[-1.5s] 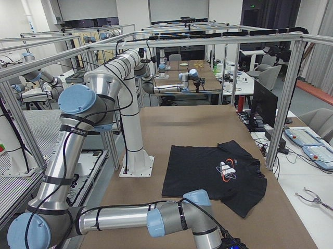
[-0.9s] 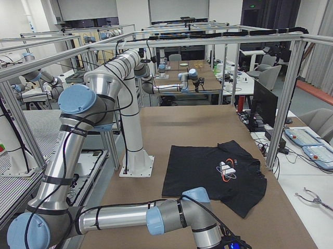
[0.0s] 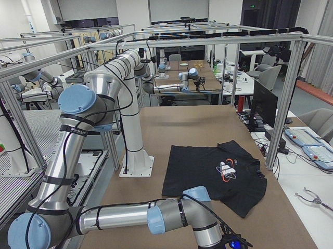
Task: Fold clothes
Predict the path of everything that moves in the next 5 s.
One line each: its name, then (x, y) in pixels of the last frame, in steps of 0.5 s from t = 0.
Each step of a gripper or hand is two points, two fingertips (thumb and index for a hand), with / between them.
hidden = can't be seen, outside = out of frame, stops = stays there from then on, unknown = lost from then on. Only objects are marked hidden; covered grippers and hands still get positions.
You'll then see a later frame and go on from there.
left gripper: (197, 92)/(199, 92) (200, 93)/(202, 93) (203, 93)/(205, 93) (210, 102)/(212, 102) (221, 121)/(223, 121) (224, 129)/(226, 128) (227, 136)/(229, 135) (230, 141)/(232, 141) (231, 141)/(232, 140) (232, 140)/(233, 139) (233, 137)/(235, 136)
right gripper: outside outside outside outside (254, 235)/(257, 233) (250, 231)/(253, 229) (247, 227)/(250, 225) (244, 224)/(247, 222) stops
hand on the left: outside outside outside outside outside outside outside outside outside (298, 111)/(294, 113) (292, 120)/(288, 119)

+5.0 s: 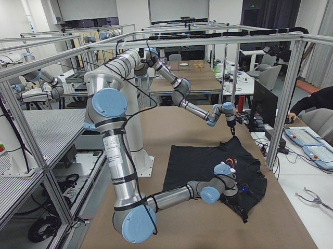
left gripper: (234, 136)/(235, 136) (232, 140)/(233, 140) (230, 144)/(231, 144) (228, 150)/(230, 150) (227, 159)/(229, 158) (227, 159)/(229, 158) (226, 160)/(228, 159) (226, 160)/(228, 159) (226, 156)/(228, 155) (226, 152)/(228, 150) (226, 149)/(228, 148)
right gripper: (244, 223)/(247, 222) (244, 223)/(247, 221) (244, 222)/(247, 221) (244, 222)/(247, 220) (244, 220)/(247, 219) (244, 220)/(247, 219) (244, 220)/(248, 219) (245, 220)/(248, 219) (243, 207)/(246, 206) (241, 193)/(244, 192) (240, 182)/(242, 181)

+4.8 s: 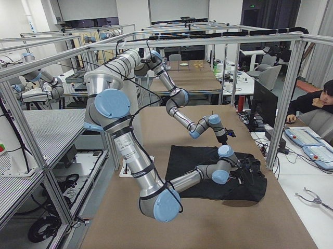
left gripper: (226, 149)/(228, 148) (226, 149)/(228, 147) (226, 148)/(228, 146) (226, 147)/(228, 146) (218, 147)/(220, 146) (209, 148)/(211, 147) (200, 148)/(202, 147) (190, 147)/(191, 146) (177, 147)/(178, 145) (170, 147)/(172, 145) (170, 147)/(172, 145)
right gripper: (240, 184)/(243, 183) (238, 178)/(241, 177) (236, 172)/(239, 171) (234, 166)/(237, 164) (222, 168)/(225, 167) (210, 171)/(212, 170) (198, 176)/(200, 175) (187, 185)/(189, 183) (174, 193)/(176, 191) (166, 197)/(168, 195) (166, 197)/(168, 194)

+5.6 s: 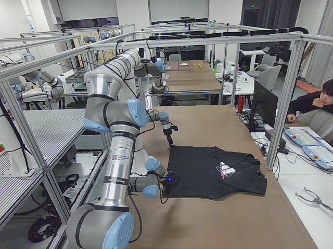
black printed T-shirt: (213, 172) (213, 172) (213, 172) (213, 172) (214, 172) (214, 172) (213, 170) (212, 166) (186, 161) (183, 162) (188, 164)
left gripper: (171, 147)/(172, 145) (172, 146)/(173, 145) (172, 145)/(173, 144) (172, 145)/(173, 144) (172, 144)/(174, 144) (173, 144)/(174, 143) (175, 137)/(176, 137) (178, 126)/(179, 126) (161, 118)/(162, 118) (168, 118)/(169, 118) (181, 122)/(182, 122)
right gripper: (165, 196)/(167, 194) (163, 197)/(165, 195) (161, 197)/(163, 196) (159, 197)/(161, 196) (160, 195)/(162, 194) (161, 194)/(163, 193) (163, 186)/(164, 185) (165, 173)/(166, 172) (144, 162)/(146, 161) (150, 162)/(152, 160) (167, 165)/(169, 164)

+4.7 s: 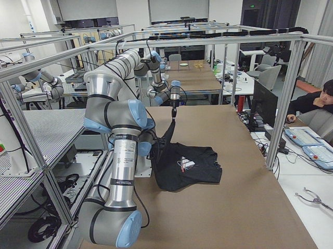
black printed T-shirt: (185, 163) (189, 164) (194, 164) (197, 165) (197, 165) (197, 166) (197, 166) (197, 166) (197, 166) (197, 165) (201, 165)
left gripper: (173, 119)/(174, 119) (186, 124)/(187, 123) (199, 128)/(200, 128) (203, 132)/(205, 131) (196, 134)/(198, 133) (189, 136)/(191, 135) (185, 138)/(186, 137) (181, 141)/(182, 140) (182, 140)/(184, 140) (186, 138)/(187, 138) (199, 139)/(200, 139)
right gripper: (156, 162)/(157, 161) (175, 167)/(176, 166) (193, 172)/(195, 171) (204, 174)/(207, 174) stops

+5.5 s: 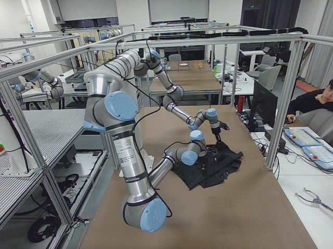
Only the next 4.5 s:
black printed T-shirt: (207, 165) (212, 166) (217, 167) stops
left gripper: (219, 142)/(221, 142) (229, 139)/(231, 139) (239, 137)/(241, 136) (239, 134)/(241, 133) (235, 133)/(237, 132) (233, 135)/(235, 134) (232, 136)/(234, 135) stops
right gripper: (203, 176)/(207, 175) (206, 174)/(209, 173) (208, 171)/(211, 171) (213, 167)/(216, 167) (217, 166)/(219, 165) (217, 168)/(220, 167) (220, 168)/(222, 167) (223, 168)/(226, 167) stops

